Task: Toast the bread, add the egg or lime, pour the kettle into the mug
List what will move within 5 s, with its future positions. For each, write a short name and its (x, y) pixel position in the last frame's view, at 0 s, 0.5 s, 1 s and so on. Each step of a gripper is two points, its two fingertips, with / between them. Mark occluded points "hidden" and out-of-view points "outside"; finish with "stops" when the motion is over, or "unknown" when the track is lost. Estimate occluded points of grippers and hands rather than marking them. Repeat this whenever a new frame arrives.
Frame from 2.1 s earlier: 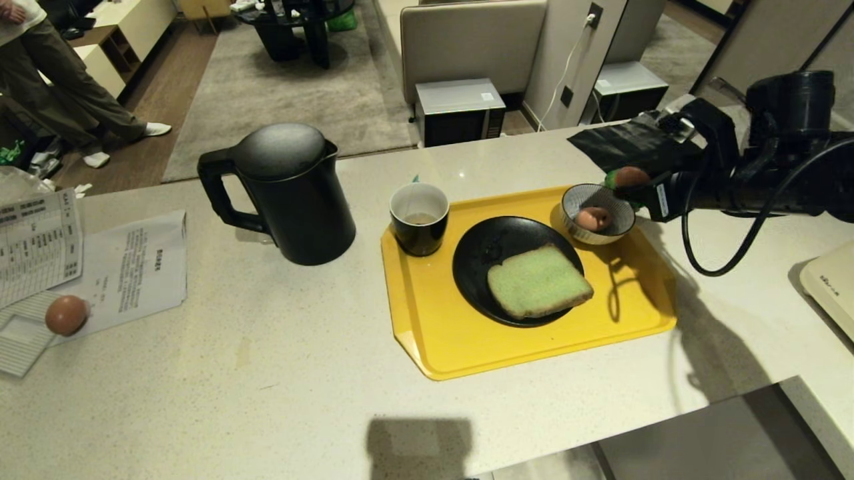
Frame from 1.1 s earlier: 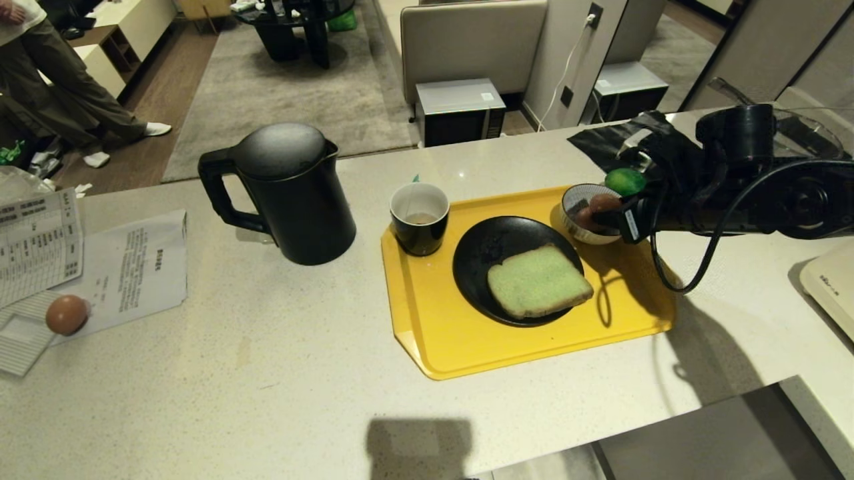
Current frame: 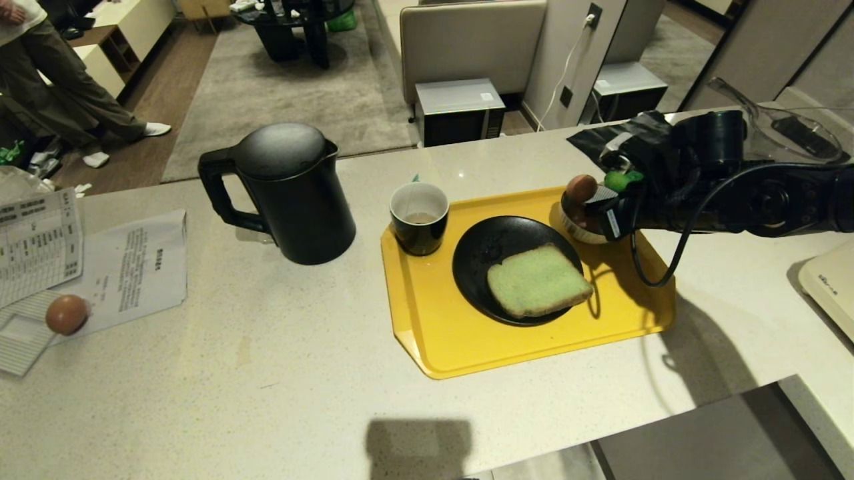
brown egg: (580, 189) (580, 199) (579, 208) stops
robot's right gripper: (588, 209)/(590, 207) (580, 213)/(604, 197) (588, 198)/(618, 181) (644, 150)/(645, 150) (765, 141)/(766, 141) outside outside outside outside outside outside

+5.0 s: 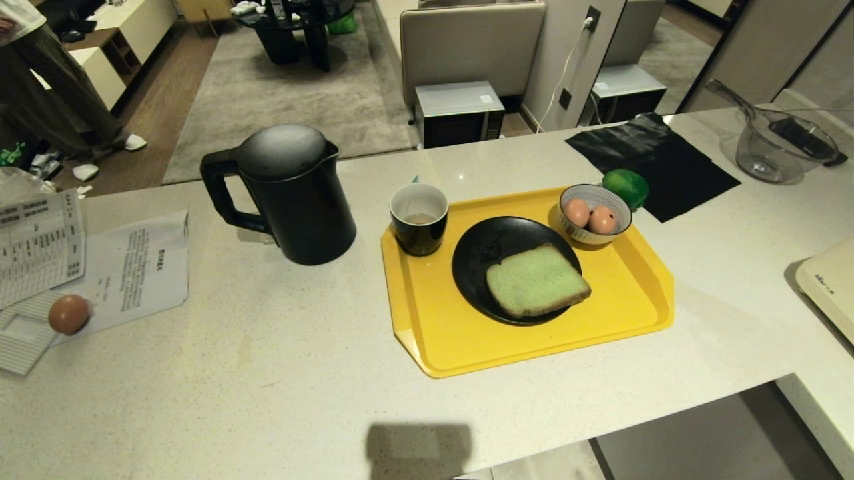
robot's left gripper: outside outside outside outside outside outside outside (3, 385)/(5, 385) (23, 363)/(25, 363) (52, 337)/(54, 337) (61, 345)/(63, 345)

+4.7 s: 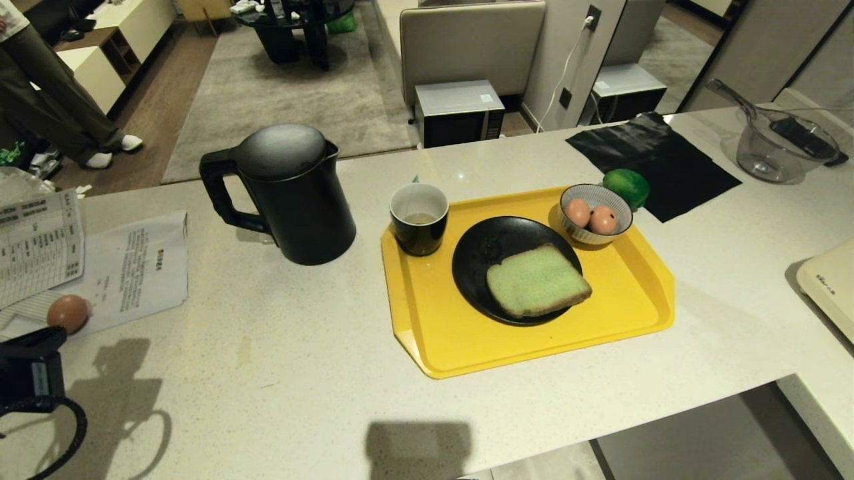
robot's left gripper: (55, 333)/(57, 333) (64, 333)/(66, 333) (54, 284)/(111, 288) (59, 244)/(139, 252) (114, 229)/(186, 247) (128, 246)/(200, 263) (130, 238)/(204, 254) (136, 216)/(208, 226) (178, 211)/(242, 222) (195, 220)/(256, 230) (198, 202)/(257, 212)

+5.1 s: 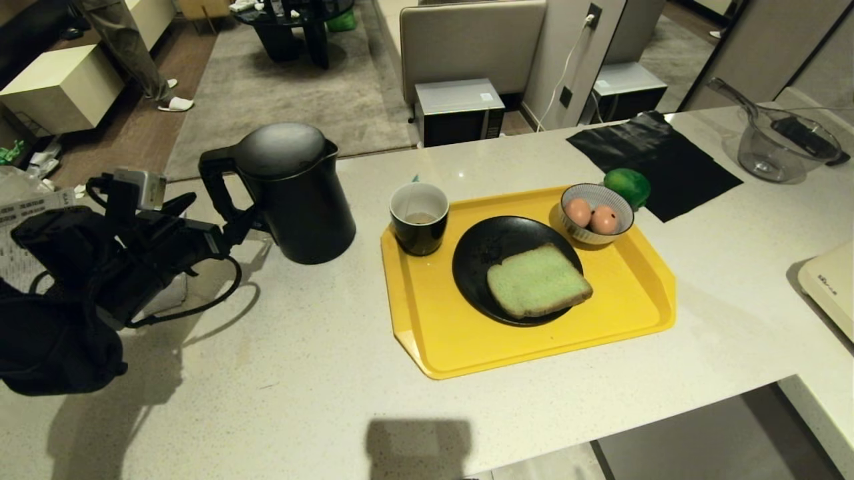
black kettle: (291, 192) (298, 186) (300, 185) (300, 185) (302, 185) (305, 184) (307, 184) (315, 184) (318, 184) (314, 187) (308, 187)
robot's left gripper: (197, 199)/(257, 209) (210, 186)/(264, 199) (211, 185)/(265, 200) (200, 186)/(254, 199) (205, 173)/(256, 187) (218, 169)/(268, 183) (218, 165)/(268, 179) (230, 165)/(279, 179) (244, 171)/(271, 178) (253, 175)/(261, 177) (244, 157)/(253, 160)

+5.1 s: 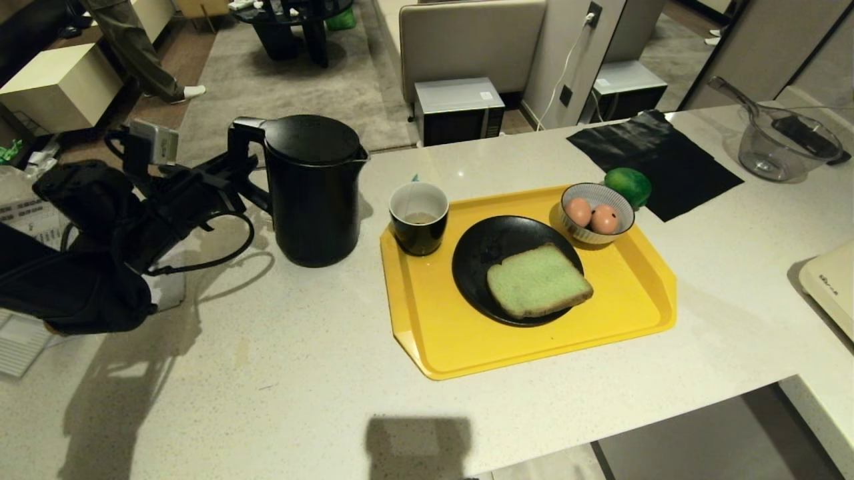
black kettle: (307, 187) (298, 150) (305, 129) (313, 135) (309, 153) (315, 155) (323, 155) (323, 158) (321, 162) (315, 158) (319, 152)
robot's left gripper: (242, 153)/(251, 156) (226, 108)/(236, 111) (232, 82)/(242, 86) (245, 83)/(255, 88) (256, 94)/(266, 101) (275, 90)/(283, 98) (287, 83)/(295, 92) (292, 81)/(300, 91) (295, 86)/(302, 97) (286, 80)/(293, 92) (290, 74)/(297, 86)

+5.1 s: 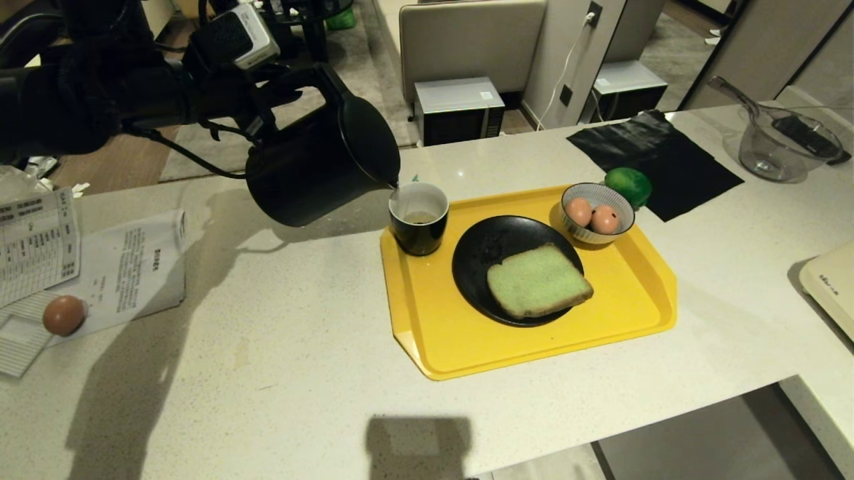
black kettle: (320, 151) (320, 144) (355, 114) (352, 51) (338, 40) (284, 15) (271, 83) (269, 152) (254, 187) (238, 222) (229, 243)
robot's left gripper: (291, 74)/(298, 86) (289, 66)/(296, 78) (308, 32)/(319, 42) outside outside outside (136, 29)/(153, 28) (158, 114)/(172, 114) (173, 173)/(186, 173) (151, 208)/(163, 207) (145, 216)/(157, 215)

